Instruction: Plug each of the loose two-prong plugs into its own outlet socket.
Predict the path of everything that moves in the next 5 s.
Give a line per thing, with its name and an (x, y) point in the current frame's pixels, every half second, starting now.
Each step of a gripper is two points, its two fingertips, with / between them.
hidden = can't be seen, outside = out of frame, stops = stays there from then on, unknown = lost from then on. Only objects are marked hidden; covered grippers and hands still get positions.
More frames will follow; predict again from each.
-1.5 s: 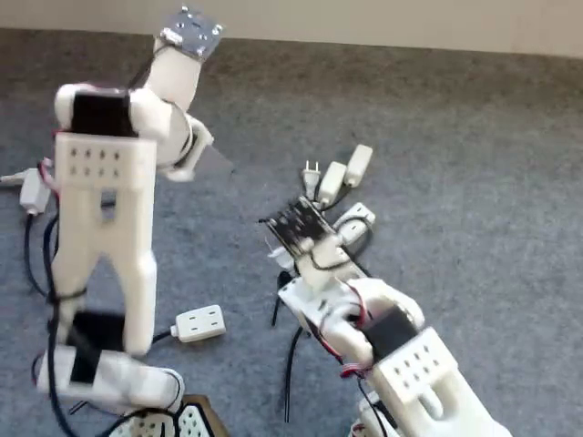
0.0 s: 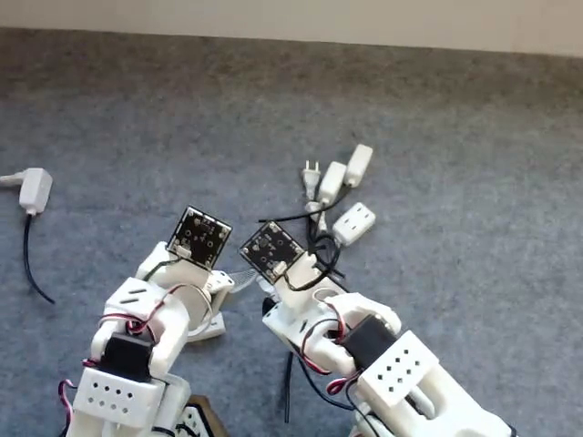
white two-prong plug with black cord: (268, 284) (272, 280) (277, 275) (274, 278) (266, 269) hidden hidden hidden hidden hidden hidden
left gripper: (258, 272)/(210, 279) (258, 271)/(210, 278) (259, 270)/(210, 277) (258, 267)/(208, 274) (256, 286)/(212, 282) (262, 276)/(213, 283) (179, 202)/(120, 214) (67, 147)/(5, 168) outside outside outside
right gripper: (266, 290)/(277, 280) (271, 286)/(281, 275) (275, 282)/(286, 271) (271, 284)/(282, 273) (262, 276)/(273, 265) (272, 279)/(283, 268) (281, 281)/(292, 270) (276, 280)/(287, 269) (244, 275)/(255, 264) (217, 292)/(228, 281) (206, 313)/(217, 302)

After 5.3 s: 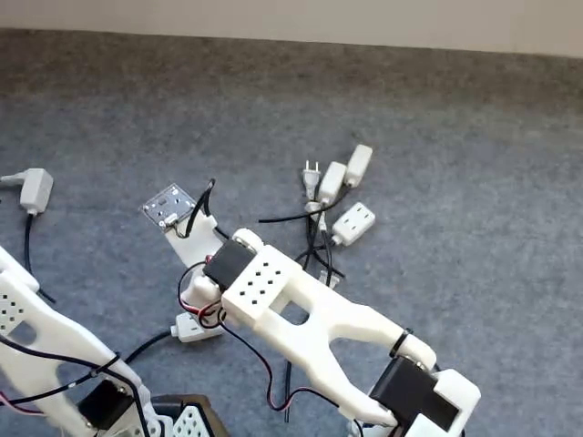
left gripper: outside outside outside outside outside (18, 196)/(0, 209) (66, 192)/(30, 198) (139, 229)/(101, 210) (180, 318)/(173, 269) (192, 356)/(192, 306) (202, 349)/(202, 301)
right gripper: (209, 319)/(220, 308) (209, 320)/(220, 310) (208, 322)/(219, 311) (204, 329)/(215, 318) (205, 334)/(217, 322) (207, 334)/(228, 314) (274, 280)/(306, 261) (361, 254)/(397, 245) (388, 307)/(421, 301) (383, 325)/(413, 318) (383, 326)/(413, 320)

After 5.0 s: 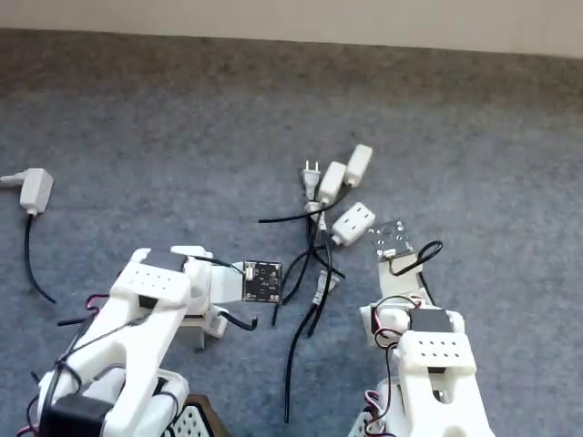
white two-prong plug with black cord: (216, 317) hidden hidden hidden hidden hidden (135, 192) (135, 192) (135, 192) (135, 192) hidden
white outlet socket with black cord: (202, 318) (200, 293) hidden hidden hidden hidden (107, 198) stops
white outlet socket with black cord: (353, 224) (353, 224) (353, 224) (353, 224) (353, 224) (353, 224) (353, 224) hidden hidden hidden (272, 156)
white outlet socket with black cord: (358, 165) (358, 165) (358, 165) (358, 165) (358, 165) (358, 165) (358, 165) hidden hidden hidden (369, 175)
white two-prong plug with black cord: (316, 214) (316, 214) (316, 214) (316, 214) (316, 214) (316, 214) (316, 214) hidden hidden hidden (291, 211)
left gripper: (202, 349)/(202, 301) (202, 317)/(202, 282) (136, 233)/(119, 211) (107, 204)/(85, 191) (119, 202)/(82, 189) (164, 151)/(111, 155) (339, 200)/(308, 173) (344, 211)/(319, 186) (350, 221)/(331, 198) (330, 217)/(315, 194) (271, 192)/(259, 164)
right gripper: (383, 326)/(413, 320) (383, 326)/(413, 320) (383, 327)/(413, 321) (383, 328)/(413, 321) (383, 328)/(413, 321) (399, 318)/(430, 318) (416, 291)/(451, 295) stops

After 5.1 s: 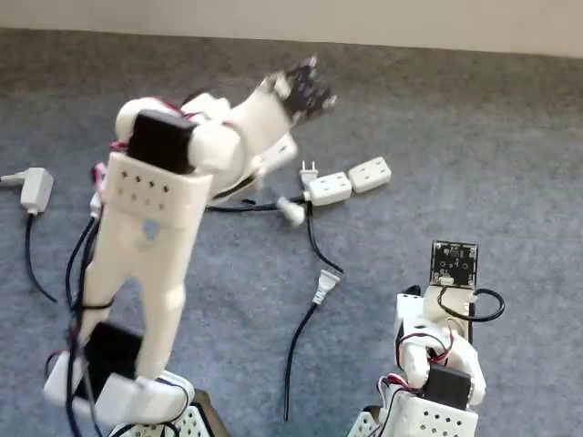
white outlet socket with black cord: (272, 156) (231, 276) (211, 311) stops
white two-prong plug with black cord: (291, 211) (288, 220) stops
left gripper: (260, 187)/(248, 158) (217, 300)/(213, 268) (199, 334)/(196, 300) (195, 336)/(192, 292) (193, 296)/(171, 258) (190, 218)/(139, 202) (122, 173)/(62, 174) (75, 165)/(17, 178) (69, 166)/(12, 179) (63, 168)/(5, 182) (63, 168)/(5, 182)
right gripper: (414, 288)/(449, 290) (406, 292)/(442, 292) (398, 294)/(433, 291) (395, 295)/(429, 289) (369, 293)/(403, 290) (326, 288)/(359, 291) (307, 282)/(343, 292) (311, 280)/(337, 294) (319, 279)/(335, 290) stops

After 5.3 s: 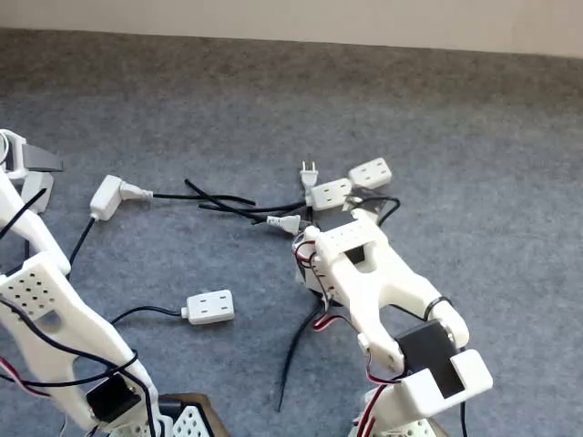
white two-prong plug with black cord: hidden hidden hidden hidden (266, 264) (267, 266) (268, 269) (270, 271) (272, 275) (270, 280) hidden
left gripper: (63, 168)/(5, 182) (90, 188)/(33, 190) (121, 207)/(66, 200) (170, 219)/(114, 220) (219, 232)/(161, 240) (243, 243)/(184, 253) (250, 253)/(190, 262) (257, 263)/(196, 271) (246, 265)/(187, 269) (133, 168)/(71, 182) (45, 190)/(0, 205)
right gripper: (320, 278)/(335, 287) (293, 269)/(306, 267) (272, 262)/(283, 252) (270, 267)/(281, 256) (268, 271)/(279, 261) (267, 274)/(278, 263) (267, 276)/(278, 265) (268, 278)/(279, 267) (271, 280)/(282, 269) (267, 287)/(277, 276) (246, 303)/(247, 289)

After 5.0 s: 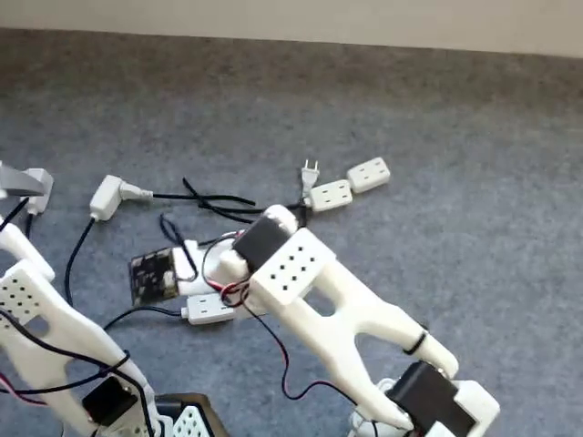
white two-prong plug with black cord: hidden hidden hidden hidden (225, 300) (239, 295) hidden hidden hidden hidden (254, 277)
left gripper: (45, 190)/(0, 205) (47, 194)/(0, 207) (49, 197)/(0, 210) (38, 196)/(0, 209) (35, 197)/(0, 209) (46, 192)/(0, 205) (107, 224)/(57, 233) (169, 256)/(115, 261) (220, 283)/(162, 283) (211, 282)/(158, 276) (171, 228)/(113, 224)
right gripper: (246, 303)/(247, 289) (238, 304)/(237, 289) (231, 304)/(228, 290) (223, 303)/(220, 290) (229, 300)/(225, 287) (242, 296)/(239, 282) (235, 300)/(236, 287) (229, 305)/(233, 292) (225, 307)/(232, 295) (236, 305)/(243, 292) (249, 292)/(257, 280)

